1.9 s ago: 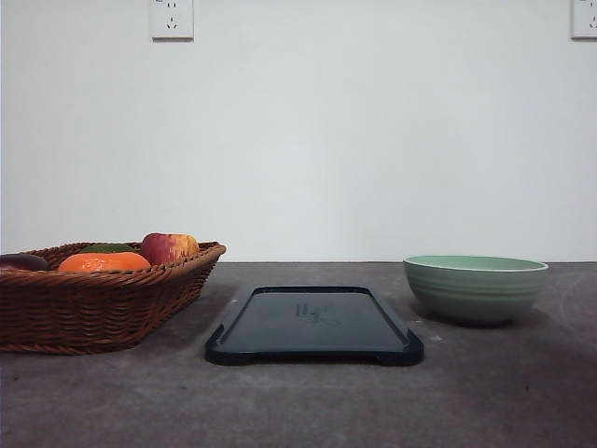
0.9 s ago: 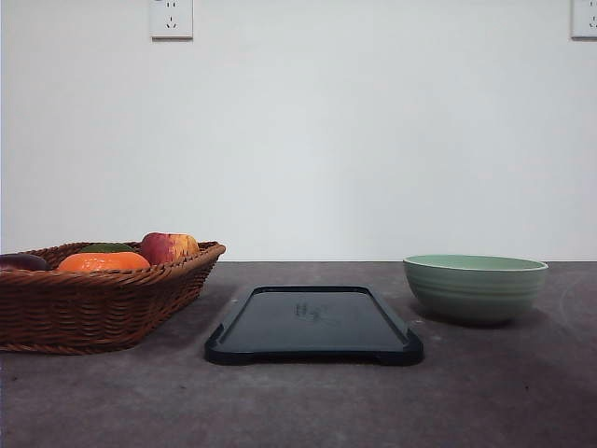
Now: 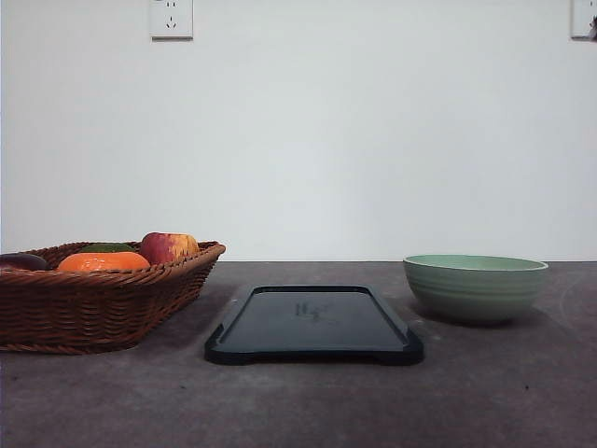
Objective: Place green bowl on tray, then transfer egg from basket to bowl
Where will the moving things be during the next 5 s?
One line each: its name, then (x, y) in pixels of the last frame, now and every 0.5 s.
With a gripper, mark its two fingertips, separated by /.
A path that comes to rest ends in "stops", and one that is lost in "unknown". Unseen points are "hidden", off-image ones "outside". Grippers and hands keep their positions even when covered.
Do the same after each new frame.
green bowl: (476, 289) (476, 289) (476, 289) (476, 289) (467, 272) (440, 222) (391, 198) (340, 252) (308, 284) (306, 286) (304, 287)
robot's left gripper: outside outside/(10, 120) outside/(10, 120) outside/(10, 120) outside/(10, 120) outside/(10, 120) outside/(10, 120) outside/(9, 120) outside/(9, 121) outside/(3, 132) outside
robot's right gripper: outside (576, 163)/outside (566, 153)/outside (530, 189)/(565, 197) (526, 271)/(545, 275) (524, 233)/(524, 233) (425, 171)/(425, 171) (349, 233)/(349, 233) (342, 265)/(367, 272) (365, 160)/(387, 165) (409, 104)/(431, 110)

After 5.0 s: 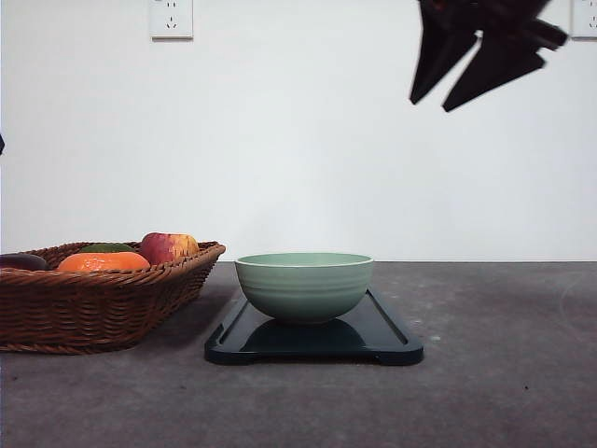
brown egg: hidden hidden hidden hidden hidden hidden hidden (154, 185) (266, 160) (312, 204) hidden
robot's left gripper: outside outside (1, 143)/(45, 120) (76, 209)/(116, 200) (94, 288)/(133, 284) (101, 298)/(126, 295) (104, 288)/(121, 286) (150, 177)/(166, 174) (292, 154)/(307, 149) (323, 243)/(339, 240) (319, 299)/(336, 298)
robot's right gripper: (409, 104)/(431, 110) (482, 153)/(507, 158) (536, 160)/(564, 162) stops

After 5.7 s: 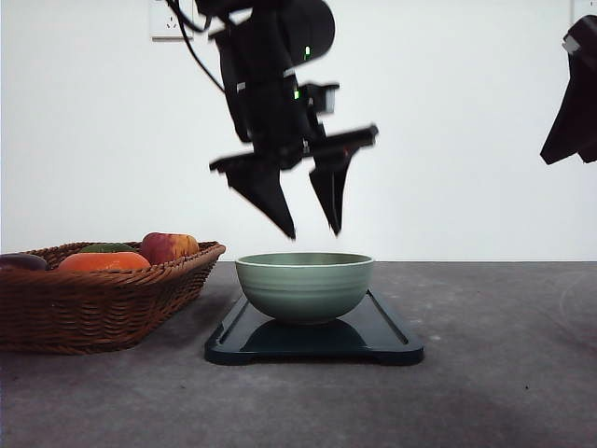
robot's left gripper: (308, 243)/(340, 240) (252, 128)/(283, 122) (118, 131)/(150, 125) outside outside outside outside outside outside stops
robot's right gripper: (540, 160)/(568, 161) (539, 160)/(567, 161) (534, 159)/(562, 161) (524, 158)/(551, 160) (535, 158)/(537, 158) (534, 157)/(535, 157) (533, 157)/(535, 157) (534, 157)/(536, 157) (534, 156)/(535, 156) (533, 155)/(535, 155) outside

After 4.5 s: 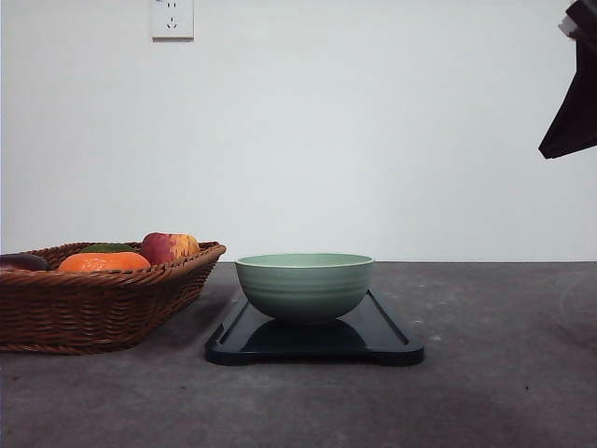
robot's right gripper: (533, 155)/(535, 155) outside outside outside stops

